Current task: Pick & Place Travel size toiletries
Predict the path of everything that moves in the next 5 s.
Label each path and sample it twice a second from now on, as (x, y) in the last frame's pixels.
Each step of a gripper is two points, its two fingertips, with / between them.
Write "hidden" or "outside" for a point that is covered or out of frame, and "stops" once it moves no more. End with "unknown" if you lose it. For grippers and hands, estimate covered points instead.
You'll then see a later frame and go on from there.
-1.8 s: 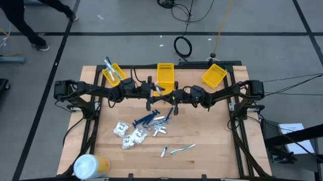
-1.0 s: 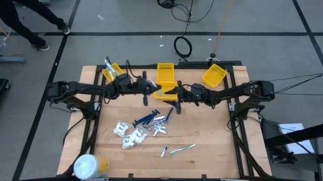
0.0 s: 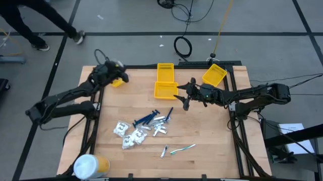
wrapped red and white toothbrush: (120, 66) (117, 70) (114, 74) (114, 74) (114, 75) (115, 80) (117, 93) (117, 93) (117, 94) (117, 94) (118, 86)
robot's left gripper: (127, 66)/(127, 66) (111, 68)/(111, 68) (106, 69)/(108, 68) (104, 68)/(111, 67) (104, 67)/(112, 66) (110, 62)/(117, 62) (121, 72)/(127, 74) (115, 92)/(122, 94) (112, 94)/(119, 96) (113, 93)/(119, 94) (120, 93)/(120, 93)

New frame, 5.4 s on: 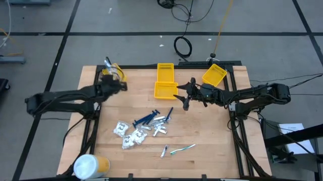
wrapped red and white toothbrush: (118, 79) (112, 71) (114, 72) stops
green and white toothbrush: (183, 149) (183, 149) (183, 149) (183, 149) (183, 149) (183, 149) (182, 142) (175, 109) (166, 97) (163, 97) (162, 96)
robot's left gripper: (118, 79)/(118, 79) (111, 70)/(113, 69) (111, 72)/(116, 71) (127, 70)/(132, 73) (134, 76)/(137, 79) (134, 76)/(137, 79) (134, 75)/(137, 79) (141, 78)/(143, 83) (157, 93)/(157, 100) (161, 91)/(161, 99) (166, 94)/(166, 99)
robot's right gripper: (173, 95)/(176, 87) (173, 95)/(176, 87) (173, 95)/(176, 88) (176, 115)/(176, 107) (187, 146)/(185, 138) (187, 151)/(185, 145) (184, 142)/(184, 142) (172, 107)/(172, 107) (163, 97)/(163, 97) stops

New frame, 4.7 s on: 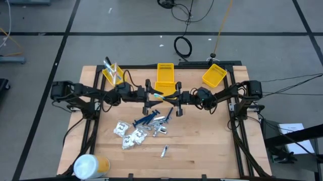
green and white toothbrush: (163, 97) (162, 95) (143, 74) (116, 73) (117, 74) (119, 72) stops
robot's left gripper: (164, 94)/(164, 101) (166, 95)/(166, 96) (146, 74)/(146, 74) (119, 68)/(120, 68) (116, 71)/(117, 71) (116, 74)/(118, 74) (114, 73)/(122, 73) (125, 71)/(131, 75) (133, 81)/(139, 87) (137, 81)/(142, 87) (137, 81)/(142, 87)
robot's right gripper: (163, 98)/(163, 98) (163, 98)/(163, 97) (162, 99)/(163, 93) (162, 98)/(163, 92) (162, 98)/(163, 92) (162, 98)/(163, 92) (162, 99)/(163, 93) (162, 104)/(162, 98) (169, 117)/(168, 112) stops

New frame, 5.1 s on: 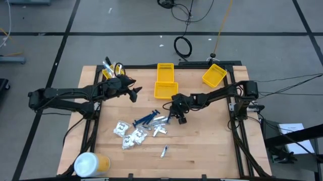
blue disposable razor: (170, 116) (169, 121) (169, 122) (169, 122) (171, 119) (171, 113) (174, 100) (183, 90) (196, 84) (209, 79) (215, 77)
robot's right gripper: (172, 116)/(171, 112) (177, 121)/(176, 119) (179, 123)/(177, 119) (178, 120)/(177, 116) (177, 119)/(177, 116) (178, 116)/(178, 116) (175, 107)/(175, 106) (205, 79)/(206, 78) (212, 79)/(213, 79) (214, 76)/(216, 76) (207, 74)/(212, 74)

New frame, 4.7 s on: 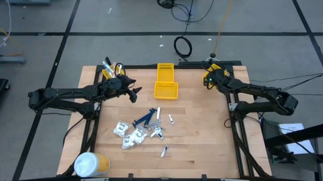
blue disposable razor: (143, 118) (143, 118) (143, 118) (142, 118) (141, 117) (143, 112) (150, 104) (157, 96) (167, 97) (174, 101) (172, 99)
robot's left gripper: (137, 81)/(142, 87) (138, 94)/(141, 102) (141, 107)/(142, 115) (141, 112)/(143, 120) (136, 108)/(139, 116) (136, 110)/(138, 114) (143, 110)/(143, 110) (161, 96)/(161, 96) (172, 99)/(172, 99) (177, 101)/(177, 101) (176, 99)/(176, 100)
robot's right gripper: (213, 76)/(217, 76) (197, 72)/(202, 71) (186, 79)/(190, 76) (185, 83)/(188, 79) (185, 84)/(188, 81) (185, 84)/(188, 80) (185, 84)/(188, 81) (181, 94)/(182, 89) (177, 101)/(177, 95) (174, 102)/(174, 95) (174, 102)/(174, 95)

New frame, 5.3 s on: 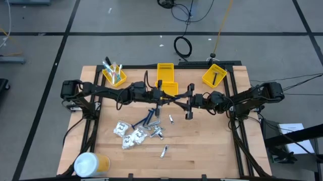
blue disposable razor: (173, 100) (173, 100) (182, 88) (208, 74) (211, 76) stops
blue disposable razor: (147, 118) (147, 118) (147, 118) (147, 118) (147, 118) (147, 118) (147, 118) (147, 117) (145, 112) (144, 110) (144, 108)
blue disposable razor: (151, 116) (151, 116) (151, 116) (151, 116) (151, 116) (151, 116) (151, 116) (150, 115) (147, 111) (146, 109) (147, 107)
robot's left gripper: (176, 99)/(176, 100) (176, 98)/(175, 100) (161, 84)/(164, 95) (151, 82)/(156, 92) (152, 83)/(156, 92) (149, 85)/(153, 94) (144, 105)/(146, 113) (146, 113)/(149, 121) (139, 109)/(142, 117) (140, 105)/(143, 113) (142, 102)/(145, 110)
robot's right gripper: (174, 101)/(174, 96) (174, 99)/(174, 98) (180, 85)/(180, 84) (207, 71)/(207, 71) (210, 70)/(213, 69) (201, 71)/(208, 69) (184, 85)/(187, 80) (183, 87)/(186, 81) stops

